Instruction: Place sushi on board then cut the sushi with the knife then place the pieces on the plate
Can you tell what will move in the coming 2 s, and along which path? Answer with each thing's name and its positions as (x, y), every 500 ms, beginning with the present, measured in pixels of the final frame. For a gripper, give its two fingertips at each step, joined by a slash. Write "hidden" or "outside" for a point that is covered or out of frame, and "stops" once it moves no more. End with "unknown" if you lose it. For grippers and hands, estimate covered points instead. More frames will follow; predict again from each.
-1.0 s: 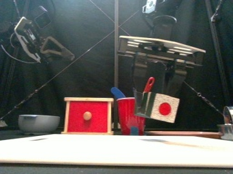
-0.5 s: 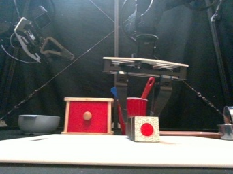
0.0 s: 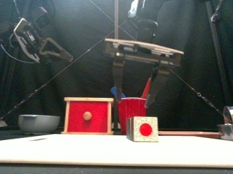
right gripper: (119, 102)/(146, 108) (117, 55)/(135, 64) (124, 51)/(135, 59) (139, 76)/(144, 80) (149, 89)/(151, 90)

